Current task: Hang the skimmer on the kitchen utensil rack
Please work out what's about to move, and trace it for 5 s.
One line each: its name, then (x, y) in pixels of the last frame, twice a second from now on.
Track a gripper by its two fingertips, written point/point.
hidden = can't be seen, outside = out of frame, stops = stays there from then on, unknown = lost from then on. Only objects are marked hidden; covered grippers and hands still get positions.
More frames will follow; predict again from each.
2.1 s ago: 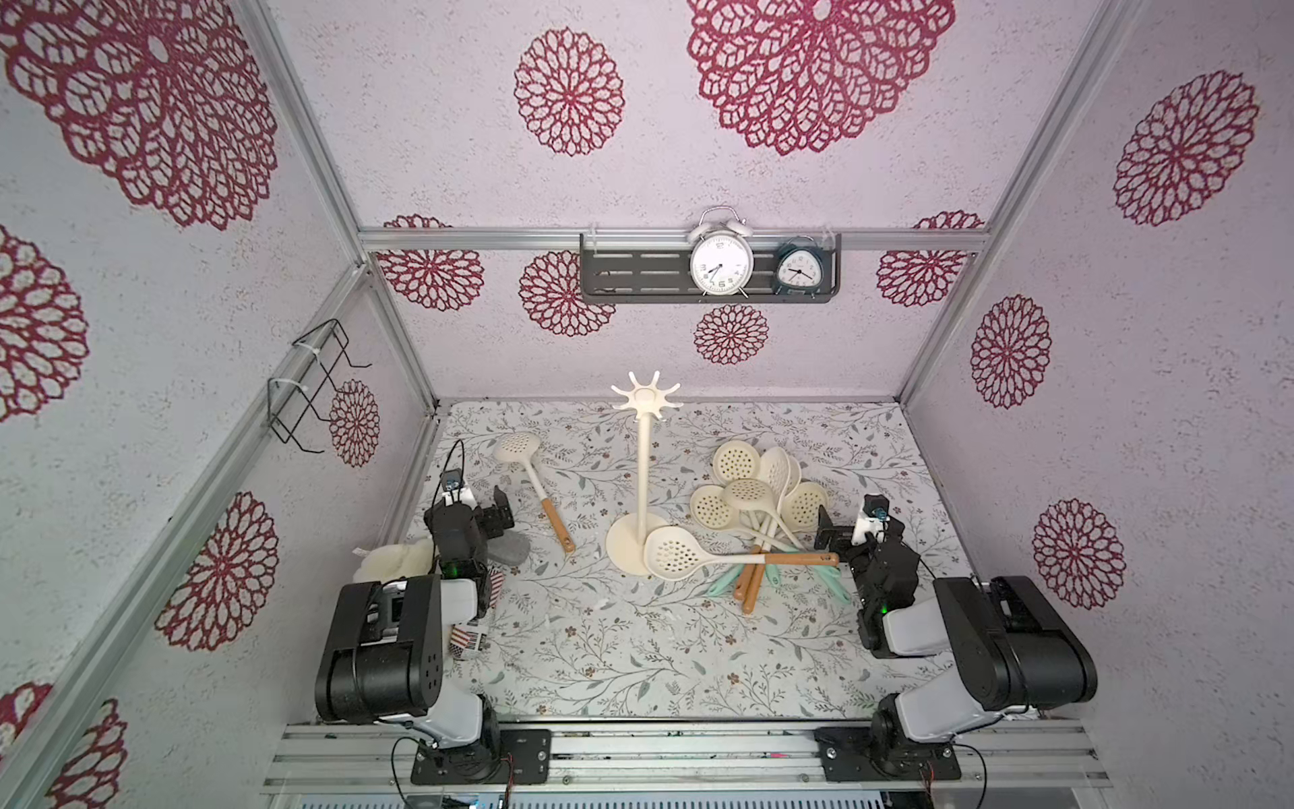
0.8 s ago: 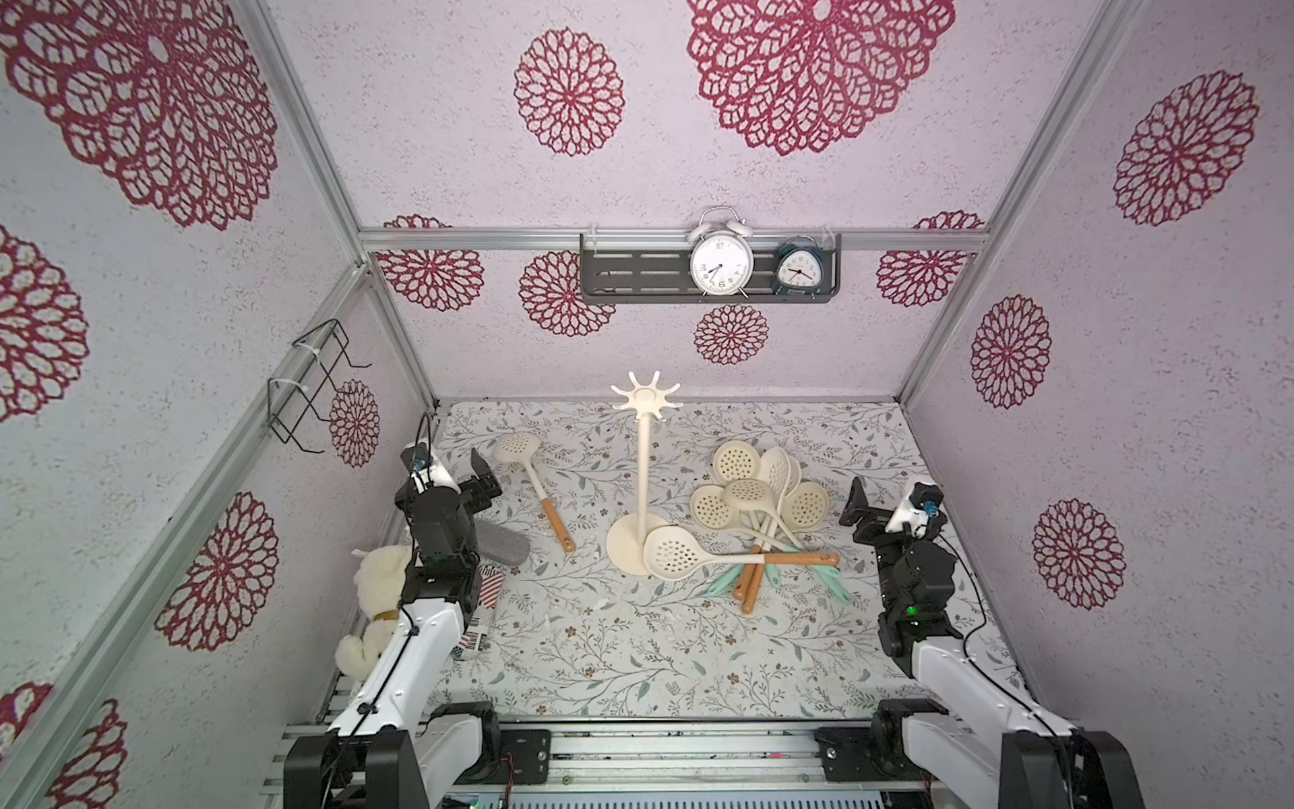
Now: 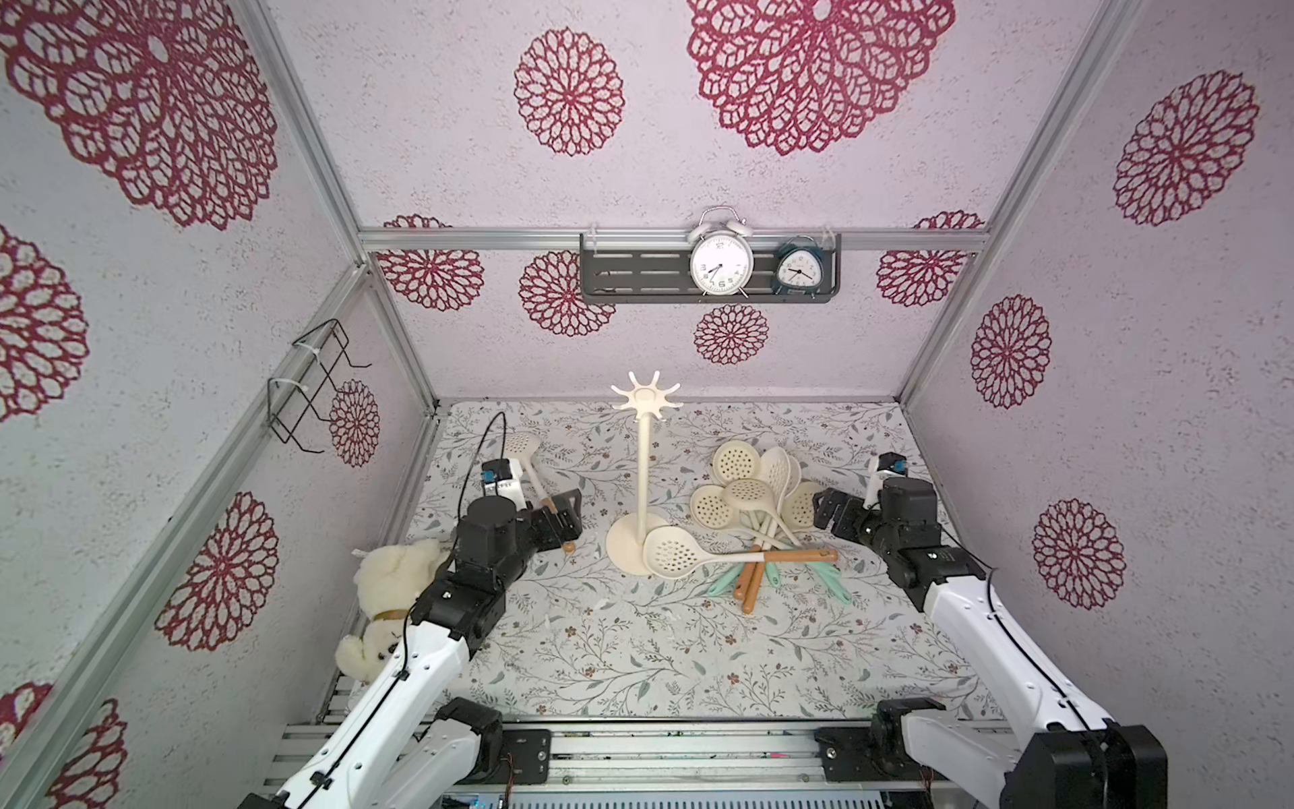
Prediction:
cream skimmer with wooden handle: (768, 518) (768, 518) (768, 518) (770, 516) (772, 514) (800, 501) (850, 484) (829, 479) (802, 499) (774, 518) (774, 518)
robot's left gripper: (533, 506)/(580, 495) (592, 555)/(639, 554) (621, 537)/(665, 536) (650, 547)/(693, 553) (658, 539)/(702, 547) (652, 529)/(698, 537) (656, 511)/(705, 520) (683, 519)/(734, 533) (714, 553)/(759, 569) (743, 543)/(780, 558) (753, 553)/(783, 570)
robot's right gripper: (813, 499)/(861, 514) (786, 525)/(822, 536) (791, 496)/(822, 507) (785, 468)/(806, 474) (776, 463)/(789, 466) (821, 463)/(825, 463) (922, 416)/(928, 418) (867, 420)/(872, 421) (804, 464)/(836, 472) (849, 533)/(872, 562) (848, 531)/(855, 559)

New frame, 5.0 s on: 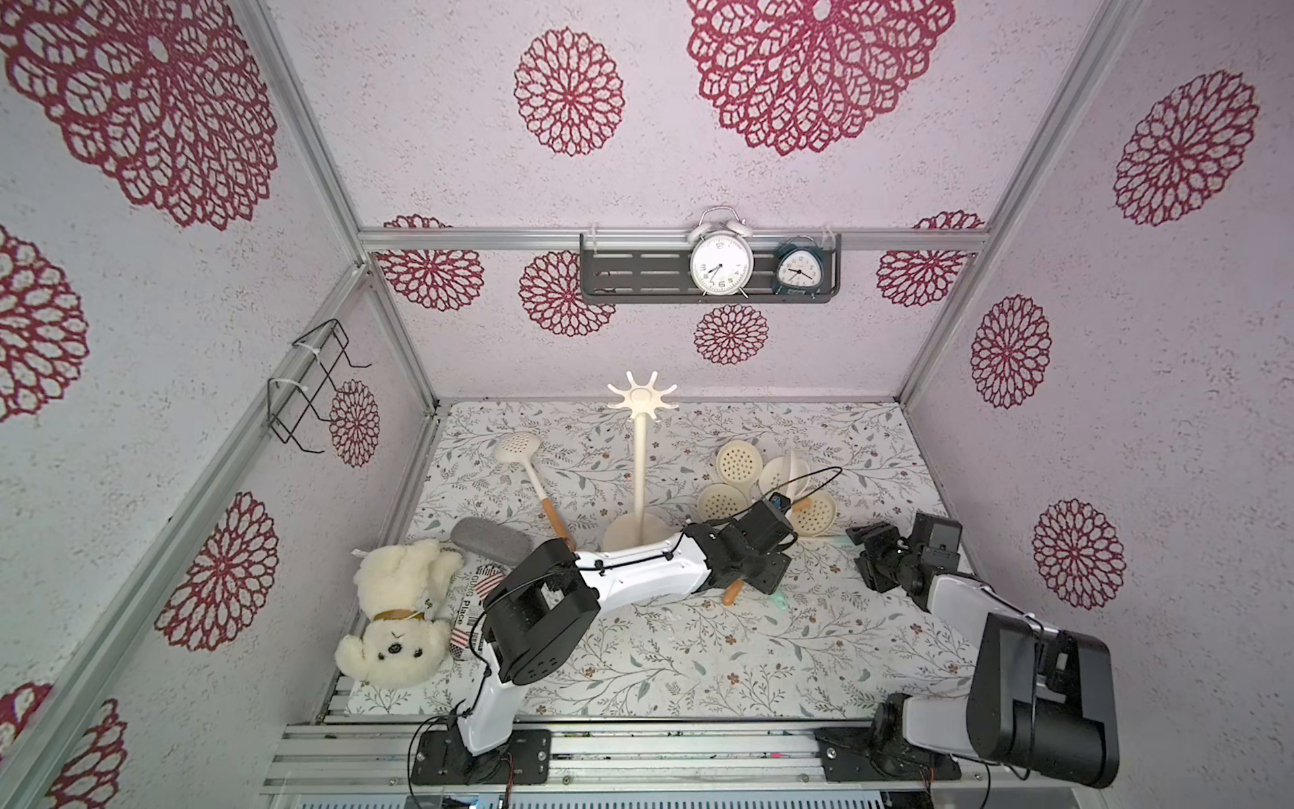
cream skimmer with mint handle: (780, 534) (781, 527) (783, 514) (772, 511) (720, 541) (707, 537) (689, 534) (691, 537) (692, 538) (721, 532) (752, 528)
robot's left gripper: (753, 552)/(782, 570) (756, 558)/(784, 576) (750, 526)/(788, 551) (714, 497)/(763, 534) (694, 503)/(733, 534) (705, 528)/(709, 530) (694, 514)/(698, 517) (700, 516)/(704, 519) (700, 516)/(704, 519) (660, 498)/(706, 525) (516, 451)/(580, 450)
robot's right gripper: (849, 530)/(857, 558) (839, 535)/(841, 547) (865, 499)/(866, 503) (794, 454)/(797, 455) (741, 475)/(744, 476) (741, 471)/(744, 472) (747, 462)/(762, 449) (676, 461)/(701, 447) (671, 446)/(690, 437) (688, 449)/(697, 445) (726, 465)/(734, 461)

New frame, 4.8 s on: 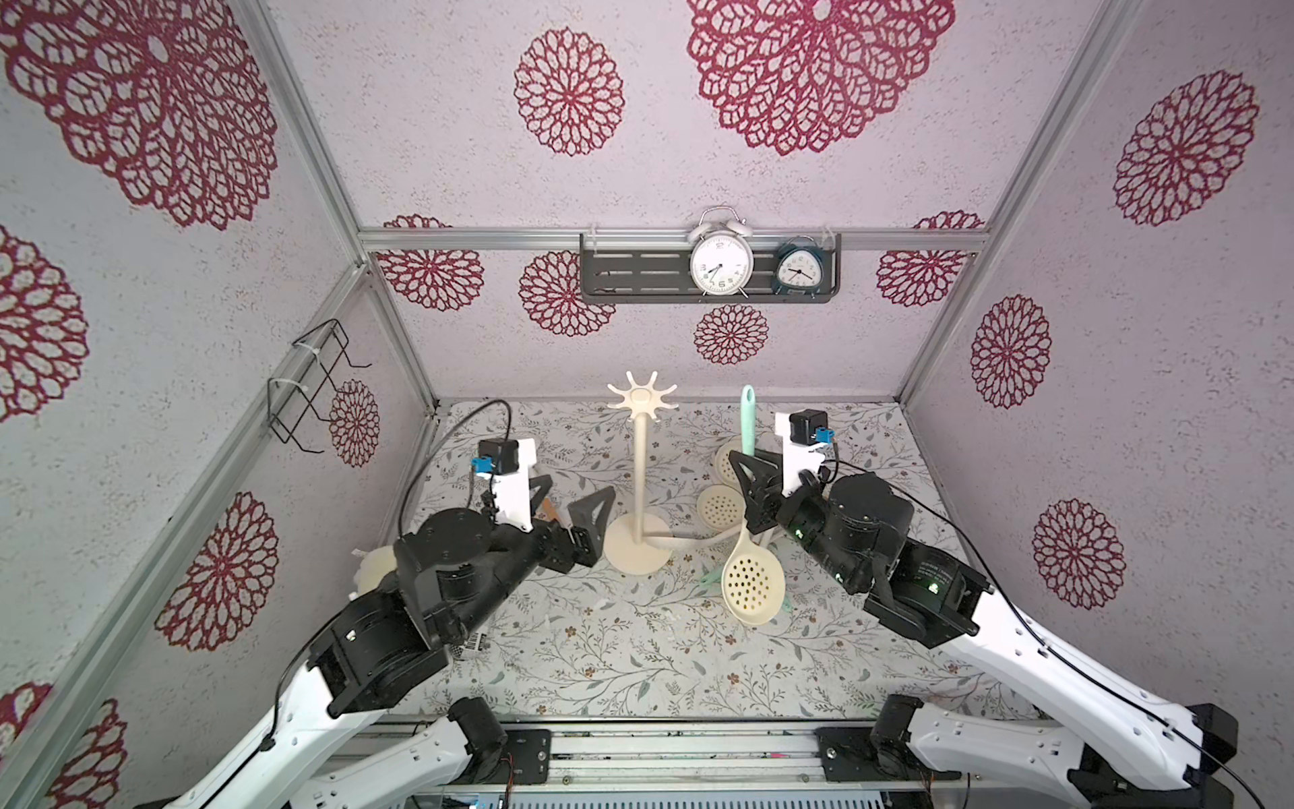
cream skimmer with mint handle: (752, 530) (751, 525) (750, 520) (740, 522) (712, 518) (689, 516) (663, 498) (663, 498) (662, 497) stops
cream skimmer with mint handle: (742, 540) (742, 540) (742, 540) (742, 540) (742, 540) (742, 540) (742, 540) (742, 540) (742, 540) (742, 540) (780, 551)
cream skimmer with wooden handle: (712, 536) (712, 536) (712, 536) (712, 536) (712, 536) (712, 536) (724, 532) (724, 532) (724, 532) (724, 532) (743, 548)
cream skimmer with wooden handle: (768, 520) (768, 520) (768, 520) (768, 520) (768, 520) (768, 520) (768, 520) (768, 520) (768, 518) (764, 512) (800, 539)
robot's left gripper: (554, 479)/(615, 491) (519, 402)/(582, 391) (566, 399)/(605, 389) (599, 404)/(626, 397) (610, 413)/(636, 408) (598, 415)/(644, 409) (573, 455)/(626, 463) (601, 543)/(652, 552) (629, 566)/(678, 575) (628, 559)/(678, 568) (630, 543)/(683, 555)
robot's right gripper: (730, 456)/(739, 453) (720, 453)/(728, 449) (700, 457)/(707, 452) (691, 464)/(698, 458) (674, 467)/(679, 461) (661, 468)/(668, 461) (716, 477)/(749, 461) (774, 539)/(802, 545) (753, 578)/(777, 585) (764, 580)/(769, 582) (819, 537)/(826, 539)

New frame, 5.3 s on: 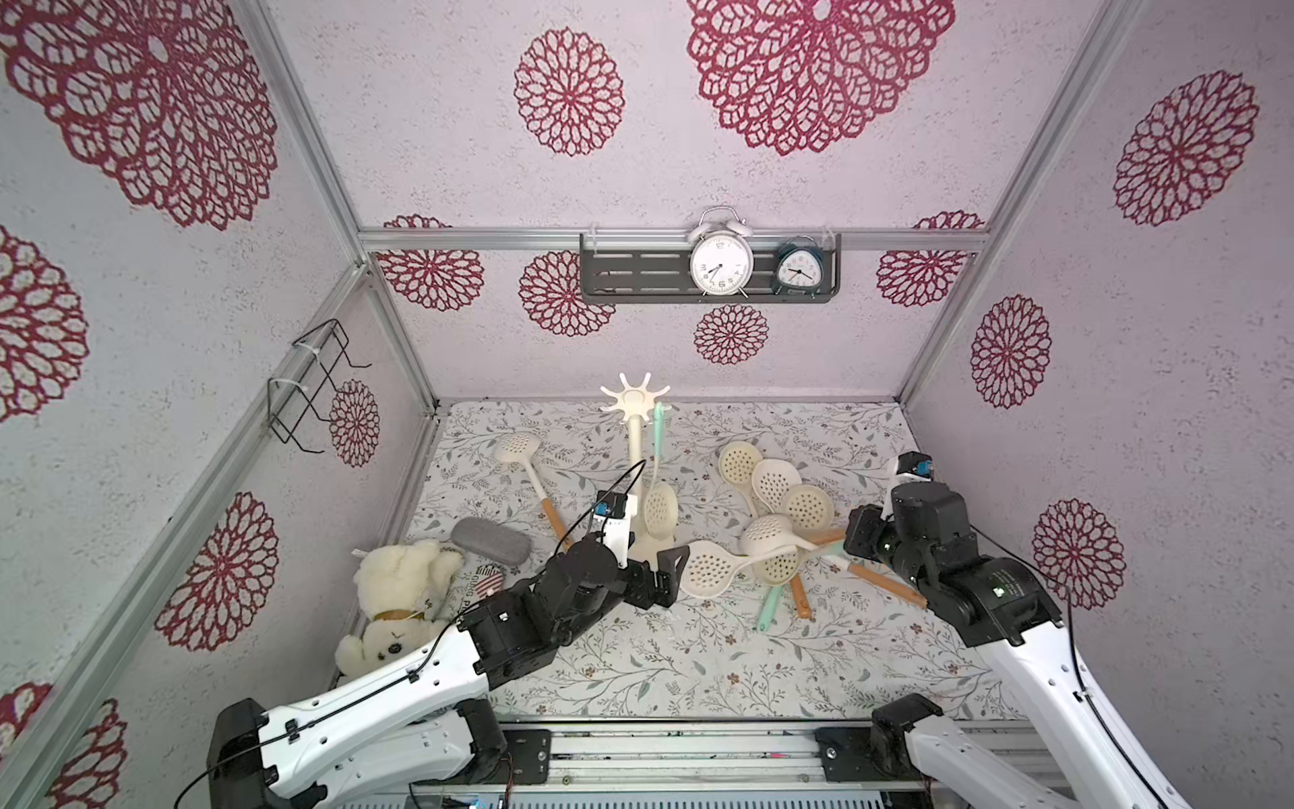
cream skimmer with mint handle: (803, 558) (826, 554) (807, 530) (764, 548) (732, 567) (726, 582) (704, 552) (687, 529) (688, 527) (689, 526) (752, 522)
cream skimmer with wooden handle: (821, 556) (836, 562) (836, 530) stops
robot's left gripper: (635, 537)/(688, 552) (668, 524)/(722, 549) (706, 509)/(755, 538) (739, 498)/(780, 533) (744, 525)/(773, 567) (750, 565)/(752, 570) (712, 520)/(715, 523) (692, 500)/(696, 502) (690, 498)/(694, 500) (668, 499)/(698, 512) (586, 488)/(632, 502)
robot's right gripper: (852, 515)/(859, 517) (877, 461)/(884, 462) (823, 432)/(829, 432) (782, 445)/(786, 444) (758, 448)/(761, 447) (757, 445)/(758, 443) (779, 439)/(809, 431) (691, 460)/(723, 450) (677, 459)/(696, 453) (671, 461)/(678, 459) (732, 458)/(738, 457)

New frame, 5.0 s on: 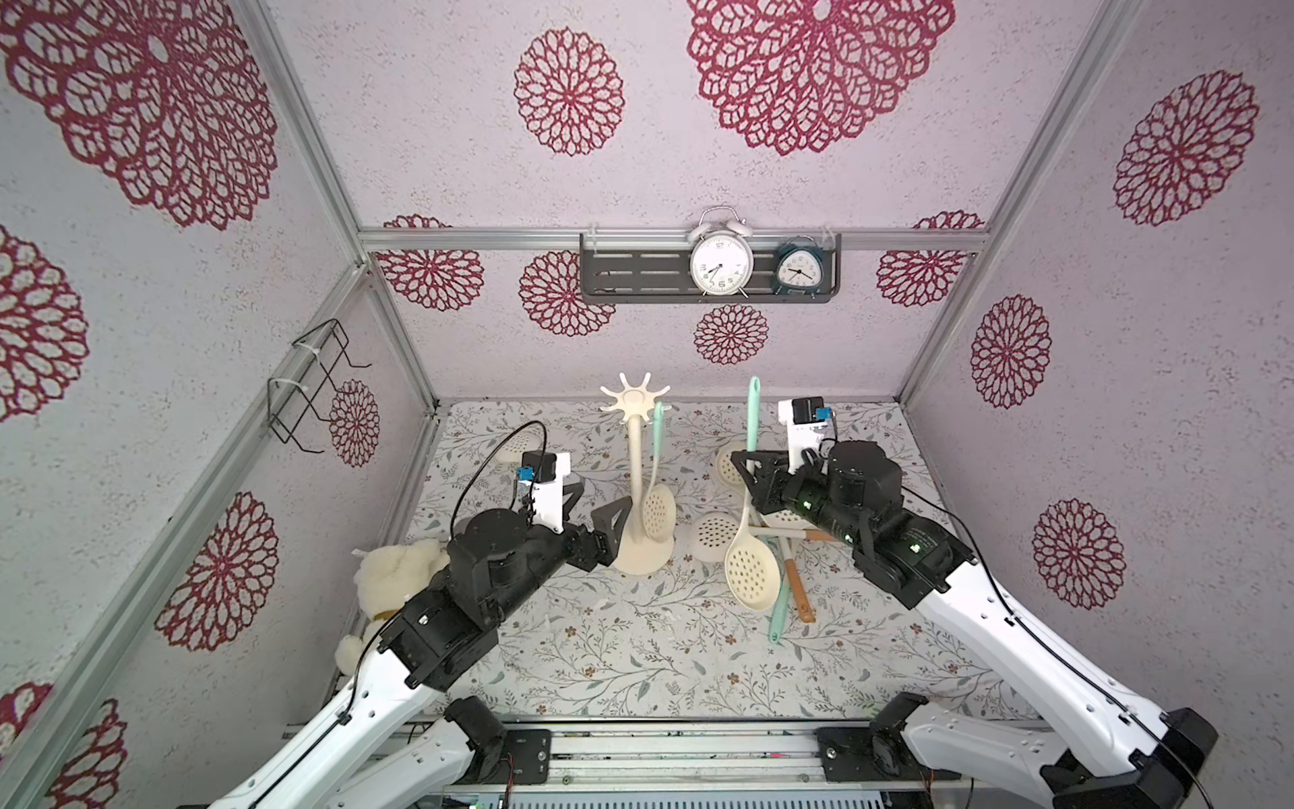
cream skimmer with mint handle: (752, 522) (747, 545) (751, 549) (756, 549) (762, 557) (769, 557) (767, 547) (759, 534) (752, 518) stops
robot's left gripper: (586, 488)/(632, 502) (592, 469)/(633, 483) (619, 461)/(641, 472) (638, 462)/(648, 468) (642, 461)/(652, 466) (639, 461)/(651, 463) (627, 464)/(657, 474) (580, 479)/(637, 487) (551, 456)/(606, 450) (576, 438)/(627, 433) (595, 439)/(637, 435)
robot's right gripper: (732, 458)/(738, 457) (717, 482)/(722, 480) (718, 486)/(723, 484) (722, 490)/(728, 488) (732, 495)/(738, 492) (743, 498)/(749, 496) (747, 487)/(753, 484) (718, 478)/(722, 473) (704, 472)/(707, 468) stops

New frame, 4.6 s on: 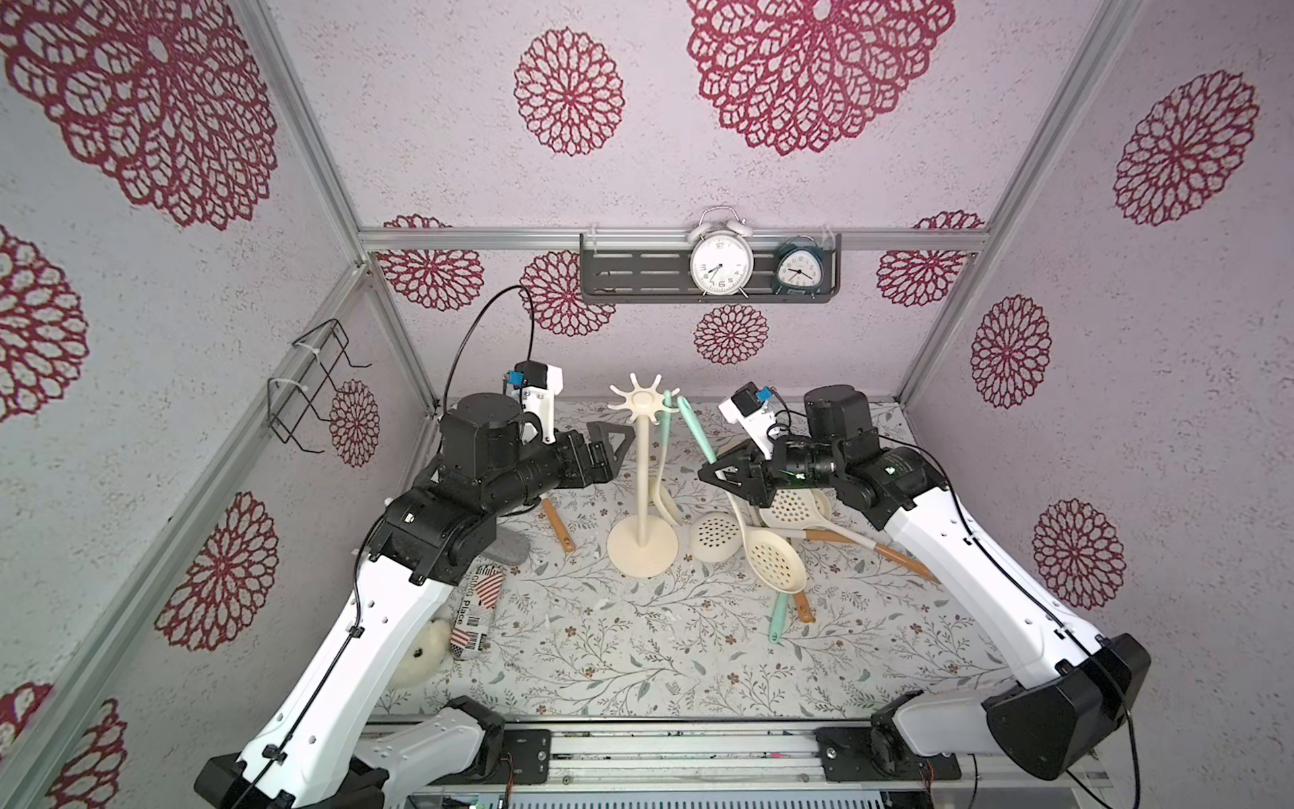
cream skimmer with mint handle: (750, 520) (747, 522) (727, 518) (715, 507) (686, 499) (676, 491) stops
robot's left gripper: (584, 438)/(632, 433) (597, 438)/(638, 434) (601, 439)/(642, 435) (603, 439)/(644, 436) (583, 453)/(633, 455) (562, 494)/(619, 501) (604, 551)/(659, 563) (649, 575)/(695, 584) (658, 567)/(690, 571) stops
robot's right gripper: (699, 475)/(702, 471) (697, 482)/(700, 477) (686, 482)/(688, 477) (678, 478)/(681, 472) (675, 488)/(688, 463) (734, 528)/(778, 519) (762, 557)/(808, 563) (778, 582)/(807, 587) (769, 540)/(786, 540) (761, 558)/(774, 558) (757, 552)/(774, 550)

